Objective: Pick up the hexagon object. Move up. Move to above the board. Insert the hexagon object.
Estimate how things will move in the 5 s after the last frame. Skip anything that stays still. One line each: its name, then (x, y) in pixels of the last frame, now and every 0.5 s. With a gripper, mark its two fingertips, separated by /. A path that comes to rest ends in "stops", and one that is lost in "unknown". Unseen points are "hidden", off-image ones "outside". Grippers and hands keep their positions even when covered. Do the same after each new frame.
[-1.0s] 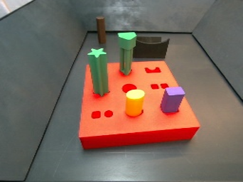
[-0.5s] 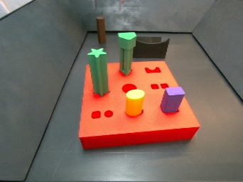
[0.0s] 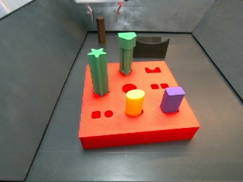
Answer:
brown hexagonal peg: (101, 30) (103, 29) (103, 27) (104, 21) (105, 15) (106, 7) (108, 0) hidden hidden hidden (118, 0)
gripper: (116, 21)/(95, 22) (108, 25)/(99, 25) (109, 23)/(99, 24) (110, 22)/(101, 23) (110, 10)/(100, 11) outside outside outside outside outside outside

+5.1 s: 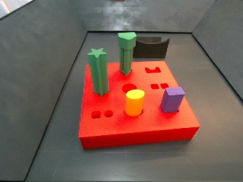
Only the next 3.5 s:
brown hexagonal peg: (118, 0) (98, 7) (100, 30) (96, 48) (94, 55) (91, 60) (87, 64) (84, 66)
red board with shaped holes: (134, 103) (134, 103) (134, 103) (134, 103) (132, 102) (130, 102) (127, 102) (125, 101)
green star peg: (99, 72) (99, 72) (99, 72) (99, 72) (98, 72) (95, 73) (92, 74) (90, 74)
green three-prong peg: (126, 52) (126, 52) (126, 52) (126, 52) (124, 52) (119, 52) (114, 52) (110, 51)
purple rectangular block: (172, 100) (172, 100) (172, 100) (172, 100) (171, 98) (169, 96) (166, 93) (164, 92)
gripper: outside outside (113, 24)/(97, 23) (104, 41)/(89, 41) (104, 46)/(90, 48) (108, 50)/(94, 53) (95, 55)/(82, 60) (90, 58)/(77, 63)

